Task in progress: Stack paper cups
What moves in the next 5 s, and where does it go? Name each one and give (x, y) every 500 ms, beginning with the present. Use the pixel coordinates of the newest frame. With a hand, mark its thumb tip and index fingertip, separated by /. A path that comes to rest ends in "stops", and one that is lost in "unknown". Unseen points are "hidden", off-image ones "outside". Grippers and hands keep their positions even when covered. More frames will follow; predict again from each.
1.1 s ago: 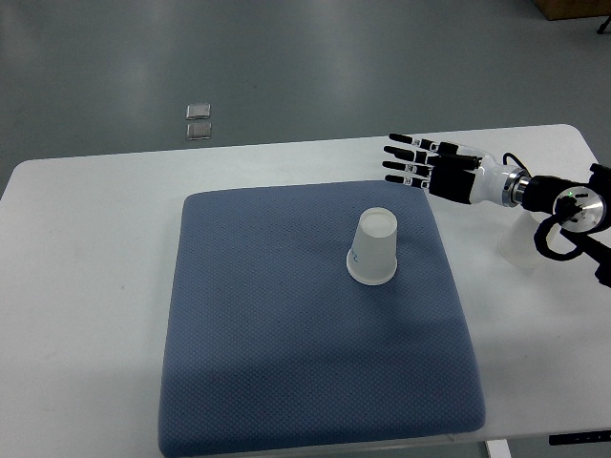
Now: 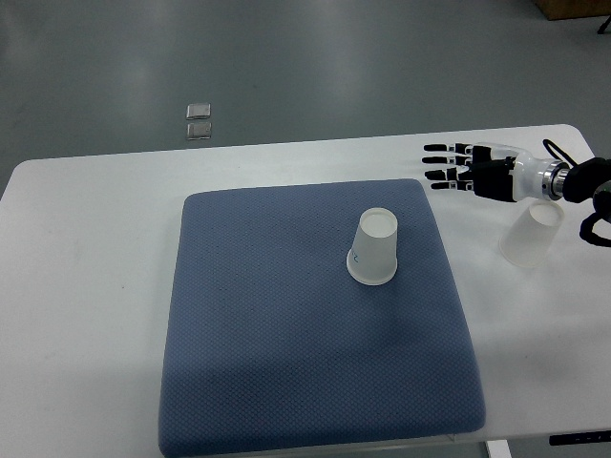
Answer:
white paper cup: (531, 235) (531, 235) (531, 235) (531, 235) (531, 235) (531, 235) (528, 236) (519, 229) (517, 199) (471, 179) (417, 187)
five-fingered robot hand: (458, 177)/(424, 148) (498, 128)/(456, 98) (508, 177)/(483, 127) (532, 215)/(500, 165) (550, 246)/(513, 197) (547, 249)/(511, 201) (543, 250)/(509, 209) (535, 241)/(504, 209) (531, 210)/(501, 181) (489, 191)/(450, 162) (440, 196)/(392, 170)

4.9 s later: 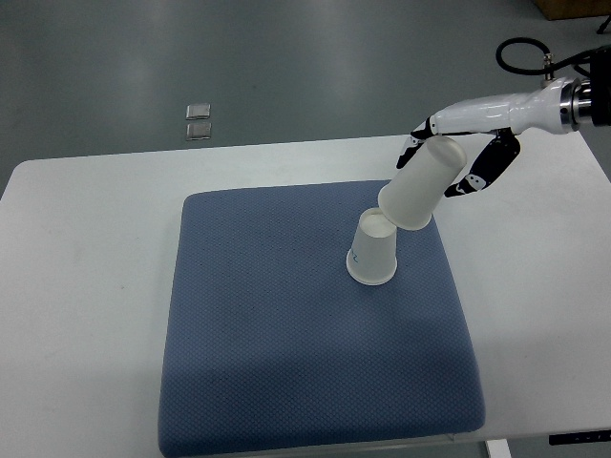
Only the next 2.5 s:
white paper cup: (422, 184) (397, 198) (387, 208) (383, 219) (378, 234) (373, 245)
five-fingered robot hand: (445, 194)/(397, 167) (420, 207)/(373, 183) (409, 216)/(364, 194) (405, 196)/(369, 163) (398, 157)/(379, 107) (392, 127)/(387, 62)

